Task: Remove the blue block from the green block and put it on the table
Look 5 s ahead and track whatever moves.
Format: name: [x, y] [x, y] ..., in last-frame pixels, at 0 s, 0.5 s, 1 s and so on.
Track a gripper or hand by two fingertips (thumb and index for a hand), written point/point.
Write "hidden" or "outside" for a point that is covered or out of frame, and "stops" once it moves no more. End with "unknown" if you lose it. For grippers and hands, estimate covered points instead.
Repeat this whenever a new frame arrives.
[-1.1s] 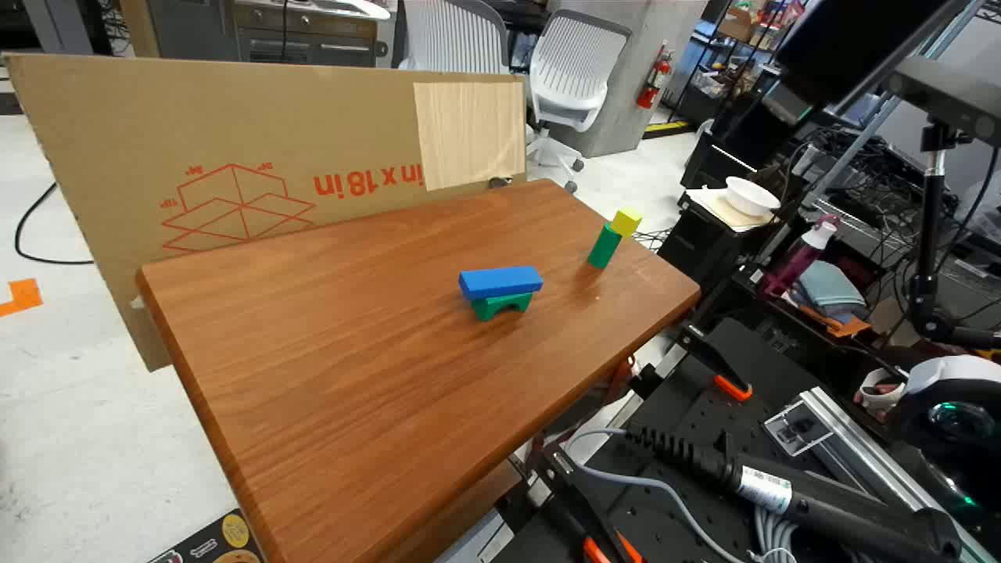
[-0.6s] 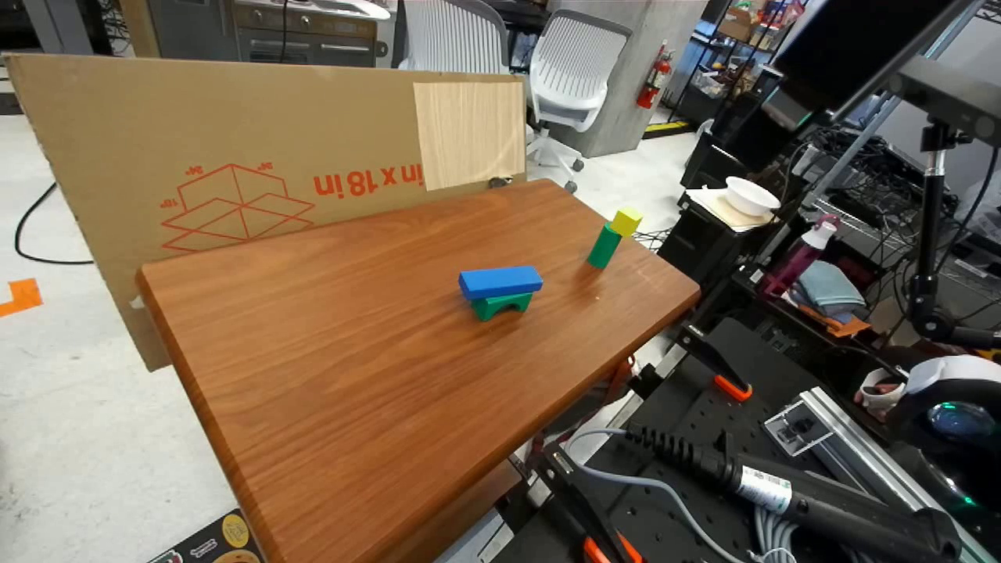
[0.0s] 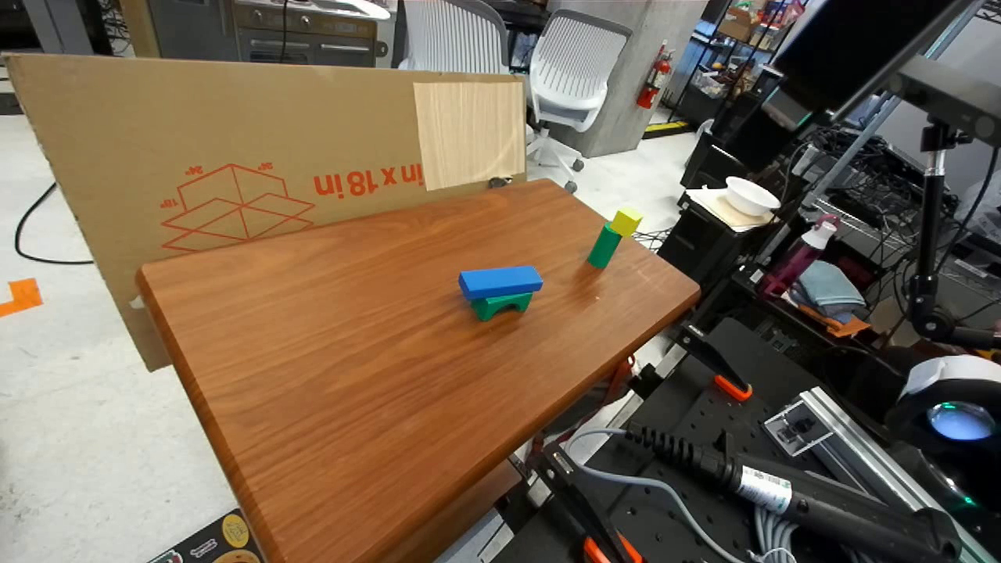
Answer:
operator's hand: outside outside outside outside outside [988, 185]/[979, 210] [974, 182]/[963, 208] [963, 181]/[950, 207] [967, 184]/[953, 210] [977, 186]/[966, 212] [987, 183]/[976, 208]
gripper: [806, 100]/[745, 152] [806, 100]/[745, 152] [805, 99]/[745, 150] [729, 153]/[679, 201] [635, 233]/[607, 282] [577, 267]/[568, 317] [554, 246]/[555, 291] [523, 244]/[532, 289] [508, 253]/[524, 298] [501, 263]/[518, 298] [503, 274]/[512, 292]

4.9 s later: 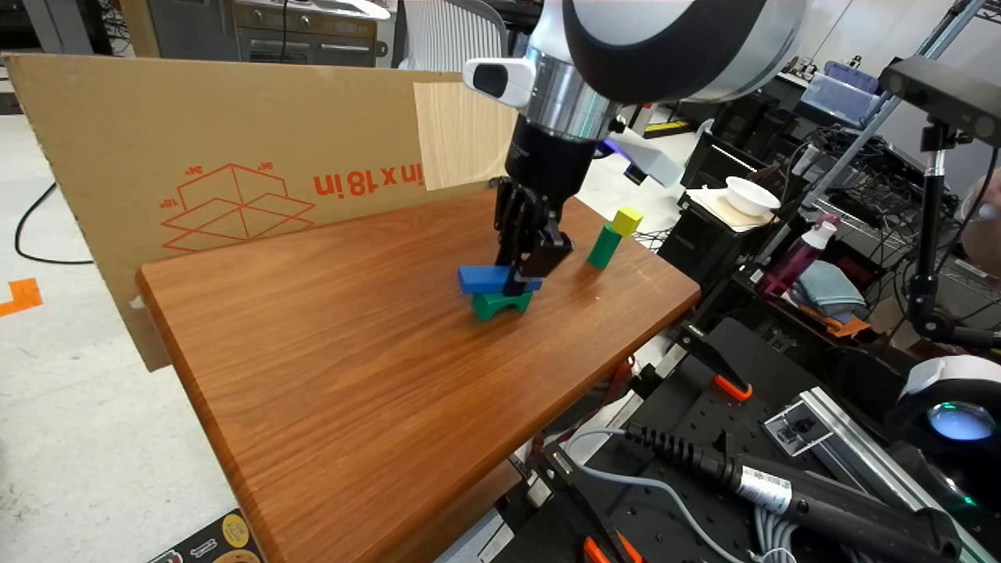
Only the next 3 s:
blue rectangular block: [500, 278] [508, 258] [532, 238] [553, 249] stops
operator's hand: [988, 186]/[979, 211] [974, 165]/[959, 186] [936, 169]/[914, 193] [912, 177]/[883, 208] [938, 163]/[906, 198] outside outside
gripper: [503, 275]/[512, 292] [507, 261]/[515, 278] [537, 232]/[541, 247] [562, 246]/[563, 259] [560, 254]/[558, 271] [554, 225]/[547, 257] [544, 187]/[512, 211]

